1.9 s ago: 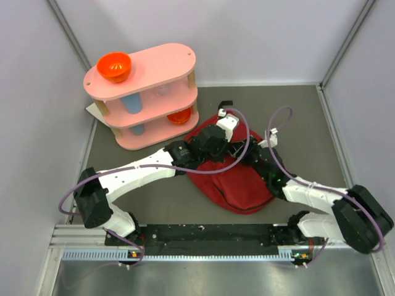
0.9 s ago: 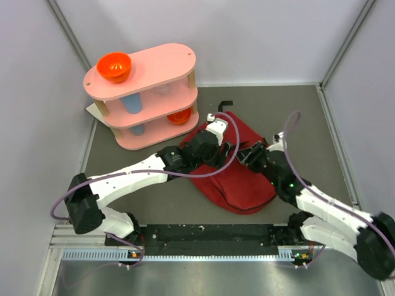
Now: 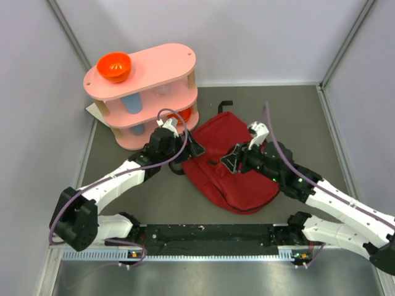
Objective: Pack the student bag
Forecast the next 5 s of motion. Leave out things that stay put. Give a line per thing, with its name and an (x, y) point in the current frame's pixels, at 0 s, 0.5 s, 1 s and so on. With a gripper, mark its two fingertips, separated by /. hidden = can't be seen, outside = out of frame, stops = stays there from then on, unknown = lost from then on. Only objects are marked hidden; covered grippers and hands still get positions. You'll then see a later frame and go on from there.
robot's left gripper: (191, 155)/(204, 150) (195, 155)/(201, 152) (197, 154)/(198, 154) (198, 154)/(199, 154) (199, 154)/(199, 154) (197, 155)/(197, 155) (197, 155)/(197, 155) (197, 156)/(197, 156) (196, 158)/(200, 157) (202, 166)/(209, 163) (206, 164)/(209, 163)
robot's right gripper: (222, 159)/(230, 155) (208, 161)/(214, 157) (206, 166)/(214, 160) (208, 164)/(211, 162) (212, 160)/(212, 160) (208, 161)/(208, 161) (210, 159)/(210, 159) (205, 159)/(205, 159) (212, 156)/(212, 156) (217, 156)/(217, 156) (217, 159)/(219, 159)

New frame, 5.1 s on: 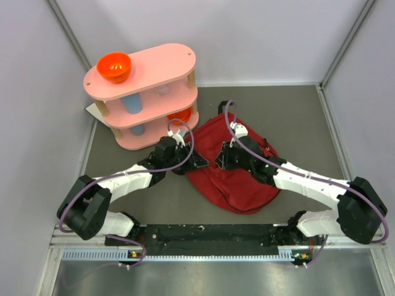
robot's left gripper: (206, 164)/(209, 163) (206, 164)/(209, 163) (206, 164)/(207, 163) (206, 164)/(206, 164) (202, 164)/(202, 164) (198, 166)/(198, 166) (200, 171)/(206, 171) (206, 174)/(212, 173) (208, 175)/(209, 175) (208, 176)/(208, 176) (203, 179)/(203, 179)
robot's right gripper: (216, 160)/(219, 159) (212, 164)/(216, 163) (212, 163)/(216, 162) (214, 162)/(214, 162) (220, 155)/(220, 155) (226, 154)/(226, 154) (220, 157)/(223, 157) (212, 161)/(219, 161) (212, 163)/(217, 163) (218, 162)/(218, 162) (229, 152)/(229, 152)

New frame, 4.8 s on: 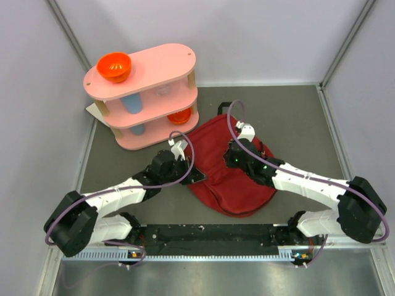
red backpack: (229, 166) (225, 167) (220, 169) (217, 171) (217, 171) (218, 171) (222, 168) stops
robot's left gripper: (205, 177)/(205, 177) (198, 179)/(198, 179) (187, 176)/(187, 176) (177, 171)/(177, 171) (173, 166)/(180, 164) (179, 174)/(187, 172) (197, 151)/(205, 149) (193, 148)/(206, 145) (153, 146)/(173, 143) (141, 155)/(162, 150) (138, 156)/(159, 150)
robot's right gripper: (226, 155)/(226, 155) (237, 146)/(237, 146) (242, 147)/(242, 147) (250, 149)/(250, 149) (250, 144)/(267, 150) (239, 159)/(252, 164) (241, 158)/(254, 165) (244, 146)/(257, 153) (265, 135)/(285, 140) (276, 151)/(297, 155) (274, 149)/(296, 152)

